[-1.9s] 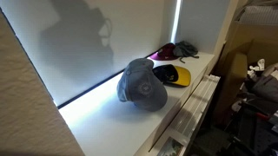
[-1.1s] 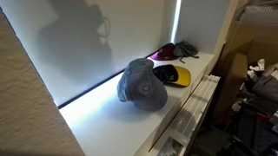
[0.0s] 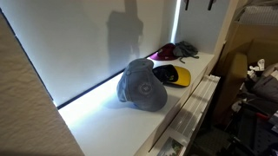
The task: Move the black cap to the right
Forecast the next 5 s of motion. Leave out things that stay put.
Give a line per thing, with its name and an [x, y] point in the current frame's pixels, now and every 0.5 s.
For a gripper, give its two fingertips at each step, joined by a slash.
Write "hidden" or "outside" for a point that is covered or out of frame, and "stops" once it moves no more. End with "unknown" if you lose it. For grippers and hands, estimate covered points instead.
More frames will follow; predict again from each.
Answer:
gripper: [208, 9]/[187, 9] [205, 23]/[187, 27] [207, 36]/[193, 43] [218, 38]/[206, 45] [232, 45]/[225, 53] [209, 46]/[205, 54] [181, 57]/[180, 67] [170, 55]/[165, 64] [163, 57]/[155, 65] [172, 61]/[164, 68] [172, 60]/[162, 66]

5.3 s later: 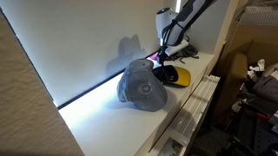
black cap with yellow brim: [171, 75] [171, 75] [171, 75] [172, 76] [170, 74] [165, 52] [179, 20] [202, 7] [199, 5] [196, 3] [201, 2]
gripper: [172, 60]/[163, 66] [171, 63]/[162, 69] [171, 64]/[163, 69] [169, 66]/[165, 69] [165, 64]/[165, 65] [165, 38]/[165, 38] outside outside outside outside outside

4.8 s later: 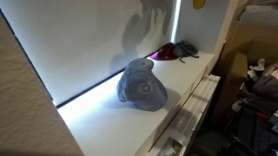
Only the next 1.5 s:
black cap with yellow brim: [199, 2] [204, 2] [189, 11] [185, 40]
gripper: outside outside outside [192, 6]/[188, 5]

